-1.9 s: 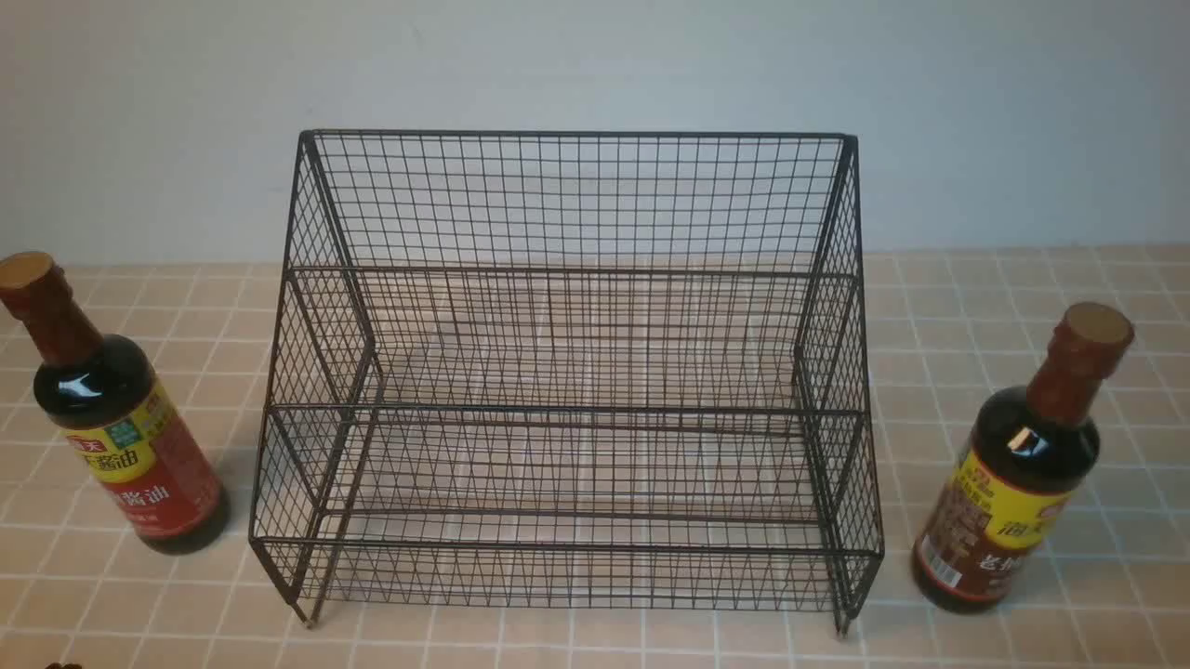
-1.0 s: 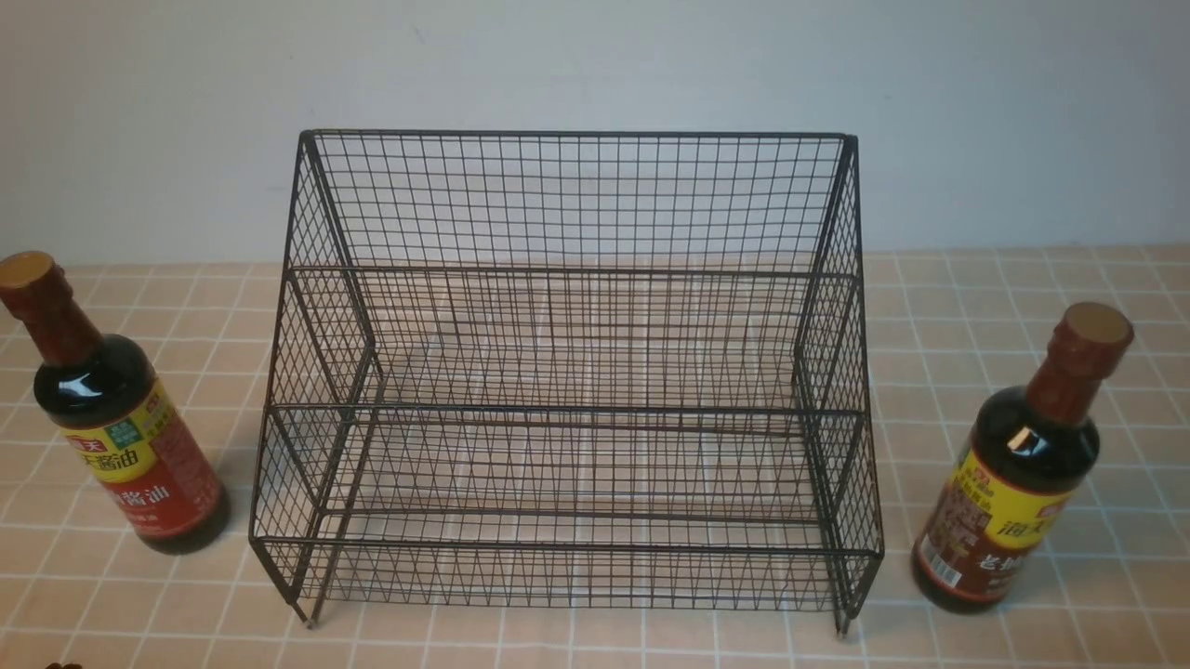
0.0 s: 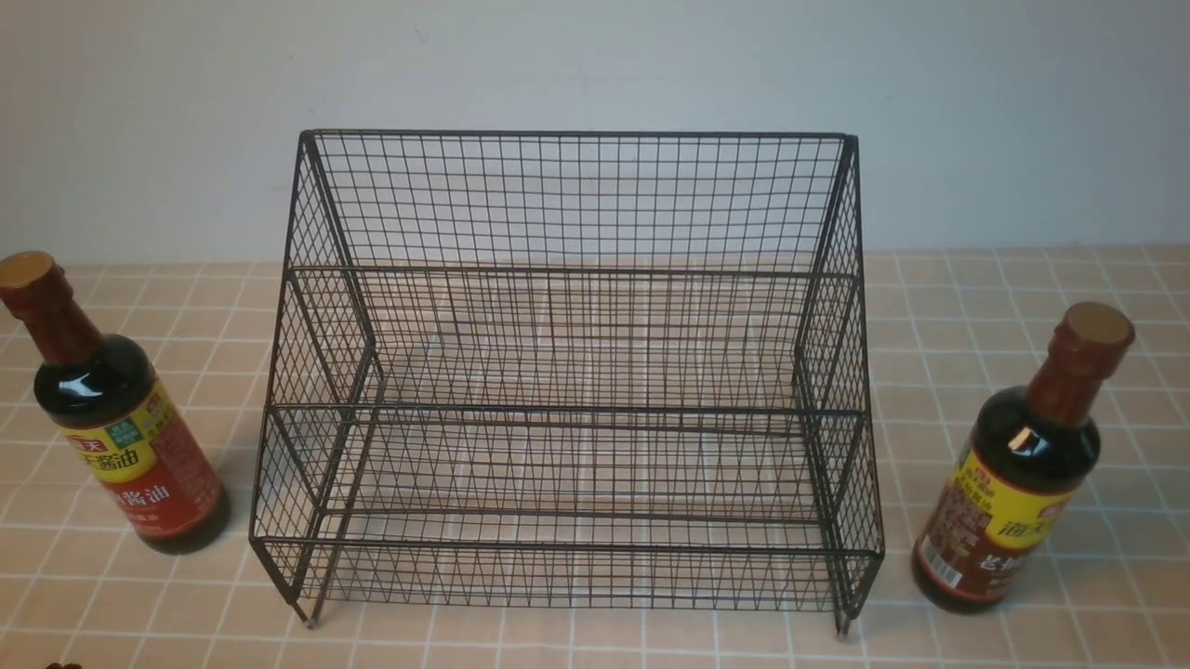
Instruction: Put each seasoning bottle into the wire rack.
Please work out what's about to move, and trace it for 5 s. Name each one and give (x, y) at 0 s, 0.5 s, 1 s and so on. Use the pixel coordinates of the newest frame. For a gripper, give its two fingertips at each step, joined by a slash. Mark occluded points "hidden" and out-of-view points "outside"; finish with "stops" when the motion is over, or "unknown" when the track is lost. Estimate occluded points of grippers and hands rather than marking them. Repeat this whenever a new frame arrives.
soy sauce bottle with brown label: (1015, 470) (1015, 470) (1015, 470) (1015, 470) (1015, 471) (1064, 328) (1064, 155) (906, 175) (831, 218) (812, 266) (793, 314)
right gripper: outside outside outside (1009, 306)/(1058, 379) (991, 358)/(1030, 405) (1073, 184)/(1099, 223) outside (934, 2)/(961, 7) (801, 25)/(820, 50) (788, 93)/(798, 117) (775, 161)/(777, 183)

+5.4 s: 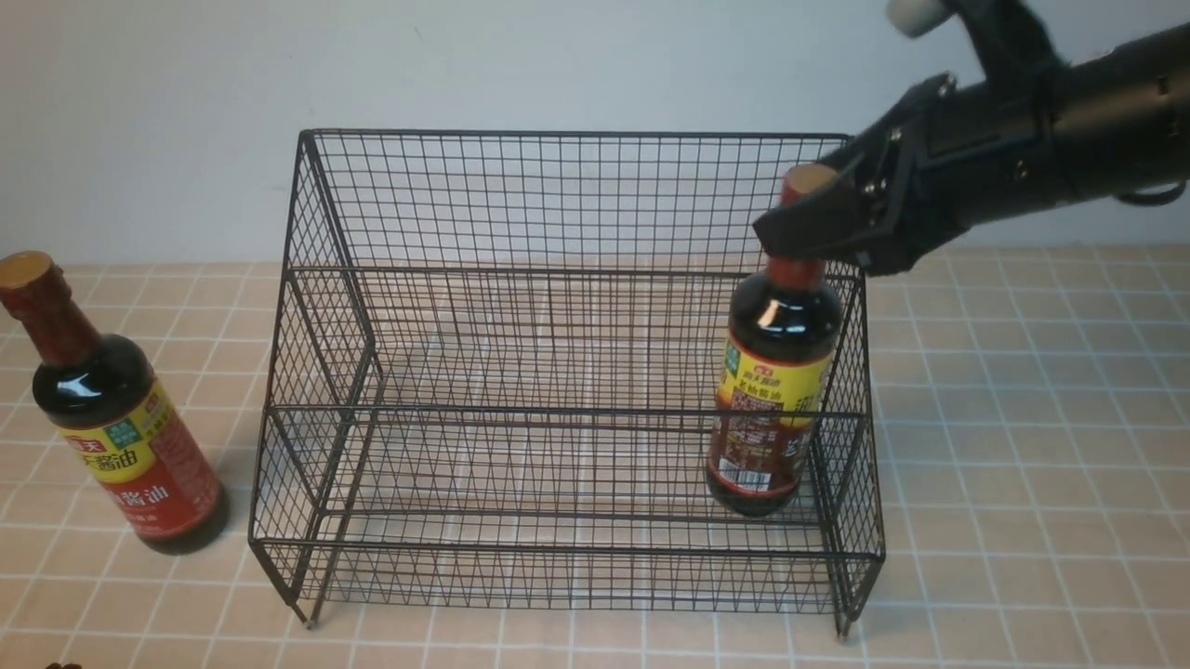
left gripper: (52, 665)/(72, 665) (52, 665)/(72, 665) (52, 665)/(72, 665) (52, 665)/(72, 665) (52, 665)/(72, 665) (52, 665)/(72, 665) (52, 665)/(72, 665) (52, 665)/(72, 665) (35, 570)/(62, 581) (4, 330)/(53, 389) (50, 238)/(109, 324)

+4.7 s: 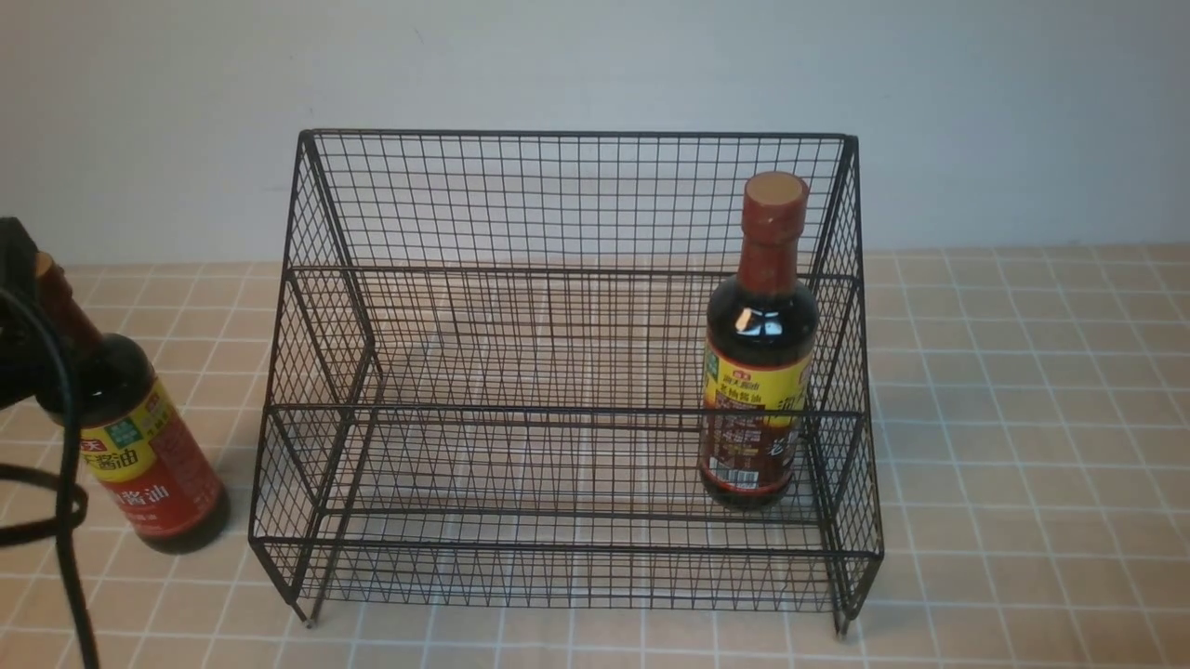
soy sauce bottle with red label: (115, 414) (115, 414) (102, 424) (59, 293) (142, 204) (317, 211) (358, 264) (398, 317) (415, 340) (420, 341) (425, 342)
left gripper: (11, 227)/(78, 342) (76, 245)/(130, 312) (82, 292)/(152, 342) (39, 110)/(94, 170) (138, 15)/(178, 65) (338, 61)/(381, 123) (375, 119)/(414, 178) (411, 177)/(446, 234) (437, 206)/(467, 268) (450, 200)/(467, 262) (441, 154)/(443, 232)

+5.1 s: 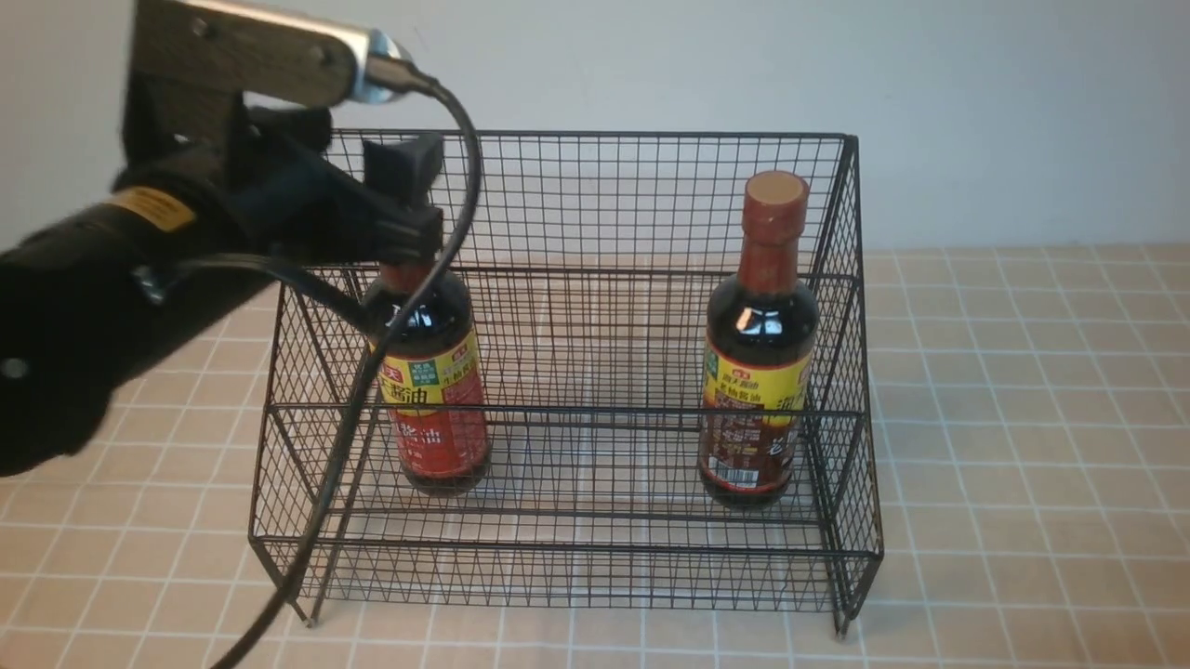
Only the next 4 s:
left gripper: (435, 139)/(435, 223) (360, 240)/(312, 374) (286, 341)/(189, 525) (26, 276)/(100, 421) (6, 273)/(88, 413) (27, 521)/(69, 571) (52, 665)/(72, 665) stops

